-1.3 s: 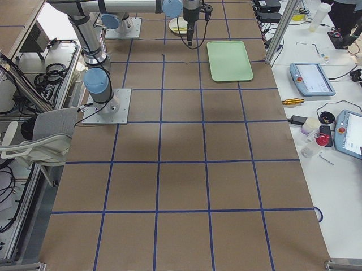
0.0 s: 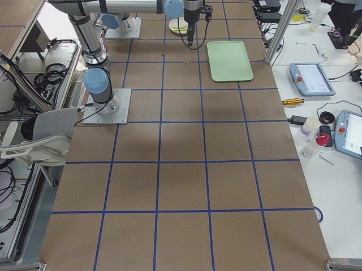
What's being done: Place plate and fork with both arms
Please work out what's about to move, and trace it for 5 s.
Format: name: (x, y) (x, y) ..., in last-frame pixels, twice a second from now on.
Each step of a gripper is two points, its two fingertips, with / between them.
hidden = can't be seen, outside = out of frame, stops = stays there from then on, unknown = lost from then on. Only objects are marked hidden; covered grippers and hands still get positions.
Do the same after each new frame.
white round plate: (182, 25) (182, 25) (182, 25) (182, 25) (182, 25) (182, 25) (182, 25) (182, 25) (182, 25) (187, 27) (201, 30)
yellow plastic fork: (182, 29) (182, 29) (182, 29) (182, 29) (182, 29) (182, 29) (182, 29) (182, 29) (182, 29) (187, 30) (200, 33)
pale green spoon: (180, 25) (180, 25) (180, 25) (180, 25) (180, 25) (180, 25) (180, 25) (180, 25) (181, 25) (185, 27) (199, 30)
robot's left gripper: outside/(189, 4) outside/(189, 4) outside/(189, 4) outside/(189, 4) outside/(190, 0) outside (187, 3)/(187, 9) (182, 13)/(182, 18) (181, 16)/(181, 18) (183, 18)/(183, 19) (196, 21)/(196, 21)

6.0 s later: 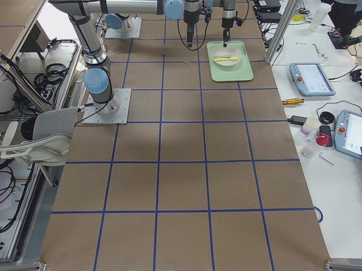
robot's left gripper: (224, 45)/(224, 45) (225, 49)/(225, 49) (220, 32)/(222, 36) (204, 3)/(205, 8) outside outside/(186, 2) outside/(186, 2) stops
robot's right gripper: (191, 36)/(189, 47) (191, 36)/(189, 47) (191, 36)/(189, 47) (191, 36)/(189, 47) (192, 36)/(190, 46) (196, 36)/(195, 47) (210, 36)/(211, 47) (225, 49)/(226, 58) (224, 56)/(225, 62) (224, 57)/(224, 62) (224, 59)/(224, 64)

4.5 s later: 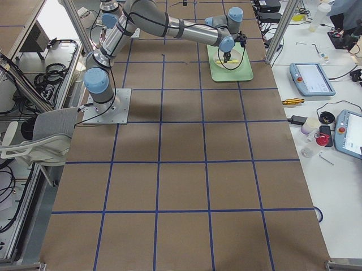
yellow plastic fork: (227, 62) (227, 62) (227, 61) (227, 60) (230, 58) (232, 64) (233, 74) (231, 77) stops
robot's right gripper: (224, 57)/(224, 62) (224, 59)/(224, 64) (223, 61)/(224, 66) (223, 63)/(223, 65) (226, 59)/(226, 60) (231, 71)/(231, 72) (227, 72)/(227, 73) (223, 65)/(224, 73) (215, 57)/(218, 67) (200, 48)/(202, 59) (197, 40)/(198, 51)

